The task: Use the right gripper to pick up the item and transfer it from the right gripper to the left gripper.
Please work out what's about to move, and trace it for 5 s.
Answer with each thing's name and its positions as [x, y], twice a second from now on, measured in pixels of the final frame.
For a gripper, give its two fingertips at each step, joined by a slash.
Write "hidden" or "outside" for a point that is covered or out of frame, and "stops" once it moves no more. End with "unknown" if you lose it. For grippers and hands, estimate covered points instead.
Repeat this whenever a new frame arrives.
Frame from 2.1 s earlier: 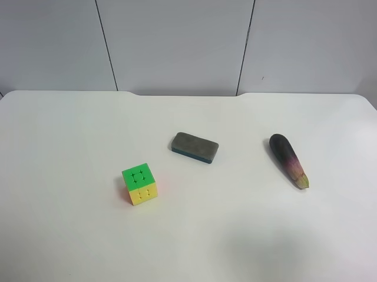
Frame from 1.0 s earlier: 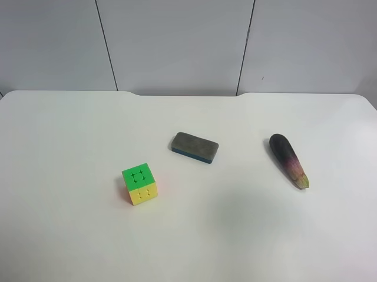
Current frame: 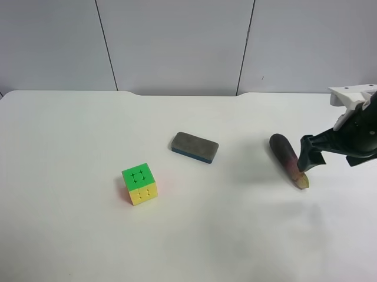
purple eggplant: [288, 160] [288, 160] [288, 160] [290, 160] [295, 155] [284, 147] [256, 143] [228, 143] [208, 152] [205, 142] [193, 149]
right gripper: [301, 171]/[351, 166] [287, 174]/[331, 170] [280, 187]/[322, 182] [289, 187]/[316, 183] [297, 183]/[312, 180] [289, 178]/[303, 174] [267, 180]/[281, 173] [247, 187]/[257, 174] [238, 205]/[233, 185] [238, 196]/[232, 175] [220, 188]/[231, 174]

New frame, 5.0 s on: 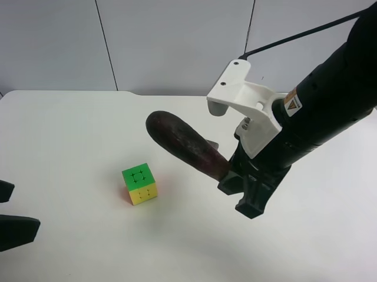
purple eggplant: [193, 149] [184, 157] [184, 164] [182, 169] [176, 165] [171, 157] [170, 153] stops
right gripper: [220, 188]/[231, 174] [213, 197]/[227, 181] [215, 204]/[229, 185] [213, 212]/[228, 190] [208, 211]/[223, 189] [201, 208]/[217, 187] [197, 206]/[216, 182] [189, 223]/[221, 174] [201, 241]/[233, 180] [258, 248]/[279, 178] outside
left gripper: [39, 223]/[14, 187] [88, 202]/[62, 163] [114, 193]/[104, 132] [129, 187]/[129, 116] [142, 183]/[152, 107] [154, 174]/[169, 103] [156, 161]/[167, 117] stops

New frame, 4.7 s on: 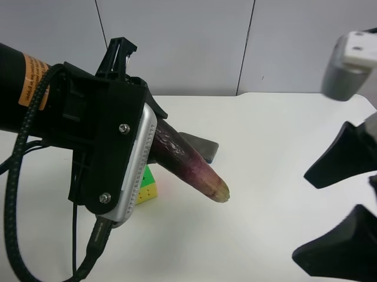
purple eggplant: [171, 152] [171, 152] [171, 152] [171, 152] [171, 152] [173, 151] [143, 132] [87, 101] [68, 112] [75, 142] [79, 152]
left gripper: [157, 161]/[167, 116] [157, 161]/[167, 116] [157, 161]/[167, 116] [157, 161]/[167, 116] [157, 161]/[167, 116] [158, 161]/[166, 115] [131, 146]/[132, 106] [80, 120]/[72, 91] [65, 131]/[55, 108] [74, 158]/[65, 137] [81, 165]/[63, 142]

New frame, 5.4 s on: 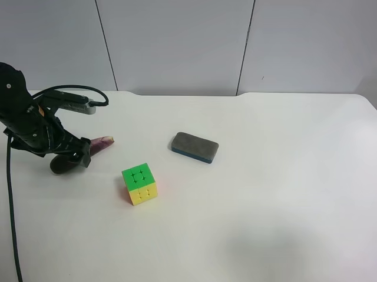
left gripper: [87, 166]/[58, 140] [86, 166]/[57, 140] [50, 154]/[24, 126] outside outside outside outside outside outside outside outside

